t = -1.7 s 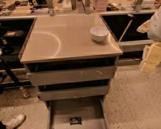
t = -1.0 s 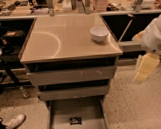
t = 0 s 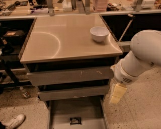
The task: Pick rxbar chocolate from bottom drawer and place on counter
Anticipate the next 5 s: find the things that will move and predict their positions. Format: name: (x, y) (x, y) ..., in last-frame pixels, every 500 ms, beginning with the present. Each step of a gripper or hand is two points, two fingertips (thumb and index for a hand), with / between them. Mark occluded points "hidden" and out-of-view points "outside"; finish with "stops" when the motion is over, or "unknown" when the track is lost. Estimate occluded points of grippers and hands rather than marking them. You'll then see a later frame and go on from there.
robot gripper: (110, 68)/(112, 103) (107, 74)/(108, 110) (103, 80)/(104, 115) (99, 86)/(99, 119) (95, 93)/(95, 123) (98, 96)/(96, 123) (99, 98)/(96, 124) (98, 99)/(96, 125) (96, 100)/(94, 125) (94, 101)/(93, 125) (92, 102)/(91, 125)
human hand: outside (0, 102)/(0, 105) (1, 100)/(0, 103) (2, 97)/(0, 101) (3, 94)/(0, 98) (4, 94)/(1, 99) outside outside outside outside outside

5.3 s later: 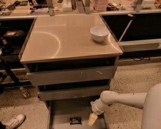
robot gripper: (91, 103)/(89, 125) (88, 105)/(87, 127) (85, 106)/(85, 128) (83, 108)/(84, 128) (81, 110)/(82, 128) (79, 111)/(80, 128) (76, 111)/(78, 128) (76, 112)/(79, 128) (76, 113)/(79, 128) (75, 114)/(78, 128) (75, 114)/(76, 127)

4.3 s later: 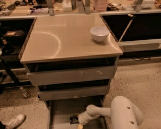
black rxbar chocolate bar: (75, 120) (75, 121) (75, 121) (75, 121) (75, 121) (75, 122) (75, 128) (75, 128) (75, 128) (75, 127) (76, 124)
robot gripper: (75, 114)/(79, 128) (75, 114)/(77, 128) (75, 114)/(75, 126) (75, 114)/(74, 125) (75, 115)/(74, 125) (75, 116)/(74, 125) (74, 123)/(75, 126) (74, 124)/(75, 126) (74, 124)/(75, 126) (74, 122)/(75, 124) (75, 119)/(76, 122)

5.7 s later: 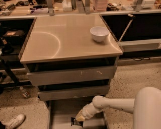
black rxbar chocolate bar: (77, 122) (76, 119) (74, 115) (73, 112) (73, 110) (73, 105) (73, 101) (73, 96) (72, 88) (70, 80) (70, 77)
robot gripper: (76, 117)/(77, 120) (74, 114)/(75, 116) (72, 110)/(73, 112) (71, 107)/(72, 109) (71, 105)/(72, 107) (71, 100)/(72, 102) (70, 96)/(71, 98) (70, 92)/(71, 94) (69, 83)/(70, 86) (67, 75)/(68, 77) (67, 72)/(67, 75)

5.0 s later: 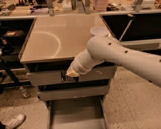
black rxbar chocolate bar: (70, 77) (69, 68) (67, 58) (65, 51) (64, 44) (62, 41) (61, 40) (61, 43) (61, 46) stops
robot gripper: (67, 72)/(67, 75) (65, 63)/(66, 65) (64, 53)/(64, 55) (62, 46)/(63, 48) (60, 39)/(61, 40) (58, 36)/(59, 38) (57, 35)/(58, 37) (58, 38)/(58, 40) (58, 42)/(59, 43) (58, 41)/(58, 44) (58, 41)/(58, 45)

